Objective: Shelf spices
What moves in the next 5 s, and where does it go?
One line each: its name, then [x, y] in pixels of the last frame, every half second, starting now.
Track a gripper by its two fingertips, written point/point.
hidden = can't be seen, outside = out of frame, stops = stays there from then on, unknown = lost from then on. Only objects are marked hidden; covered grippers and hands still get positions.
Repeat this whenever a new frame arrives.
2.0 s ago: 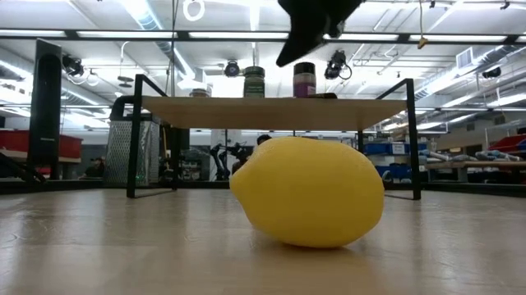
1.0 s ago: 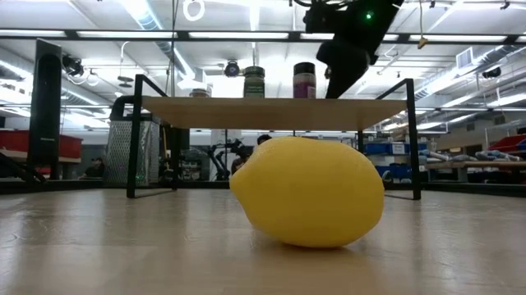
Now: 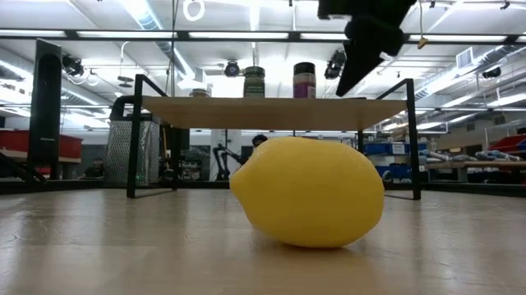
robot's right gripper: [338, 93]/[338, 93] [346, 105]/[346, 105] [348, 102]/[348, 102] [364, 102]/[364, 102] [345, 92]/[345, 92] [346, 105]/[346, 105] [347, 105]/[347, 105] [350, 107]/[350, 107] [351, 108]/[351, 108] [334, 93]/[334, 93] [295, 87]/[295, 87]

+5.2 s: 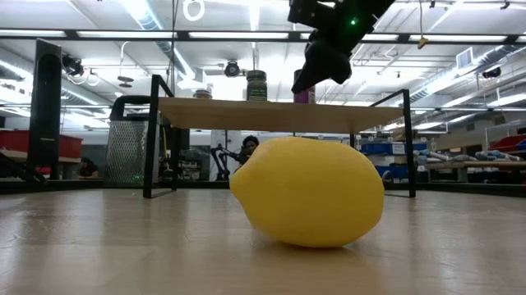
robot's right gripper: [294, 91]/[294, 91] [299, 98]/[299, 98] [312, 107]/[312, 107] [330, 109]/[330, 109] [348, 109]/[348, 109] [361, 101]/[361, 101] [337, 104]/[337, 104] [329, 108]/[329, 108] [350, 109]/[350, 109] [359, 107]/[359, 107] [347, 95]/[347, 95]

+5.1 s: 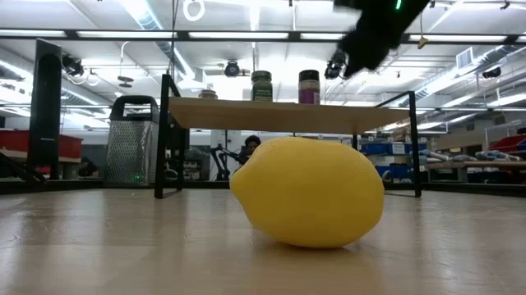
robot's right gripper: [346, 82]/[346, 82] [398, 21]/[398, 21] [423, 65]/[431, 65] [421, 76]/[435, 76] [413, 85]/[429, 85] [402, 101]/[421, 101] [399, 108]/[410, 107] [400, 108]/[403, 108] [399, 110]/[402, 110] [400, 109]/[403, 109] [403, 107]/[405, 107]

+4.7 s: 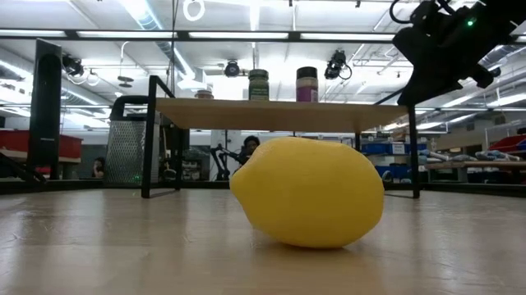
robot's right gripper: [402, 108]/[404, 109] [404, 106]/[406, 107] [403, 104]/[406, 105] [402, 103]/[405, 104] [402, 104]/[405, 105] [402, 97]/[406, 99] [394, 82]/[403, 85] [387, 49]/[397, 56] outside outside outside

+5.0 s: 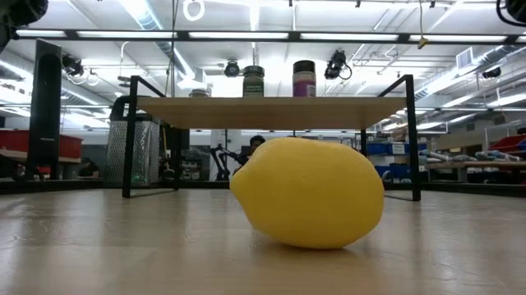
robot's left gripper: outside outside outside outside outside outside outside [156, 22]/[156, 22] [155, 51]/[155, 51] [139, 48]/[139, 48] [132, 55]/[132, 55]
robot's right gripper: outside outside outside outside outside outside outside [380, 22]/[380, 22] [368, 39]/[368, 39] [391, 46]/[391, 46] [393, 58]/[393, 58]

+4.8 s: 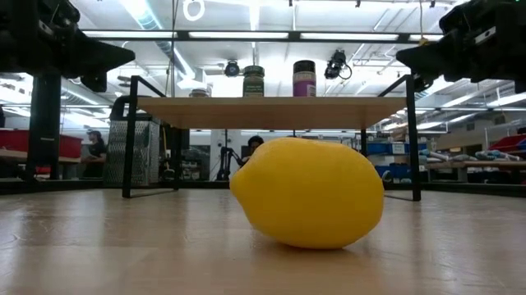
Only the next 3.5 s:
robot's right gripper: [395, 57]/[395, 57] [405, 54]/[405, 54] [408, 69]/[408, 69] [401, 90]/[401, 90] stops

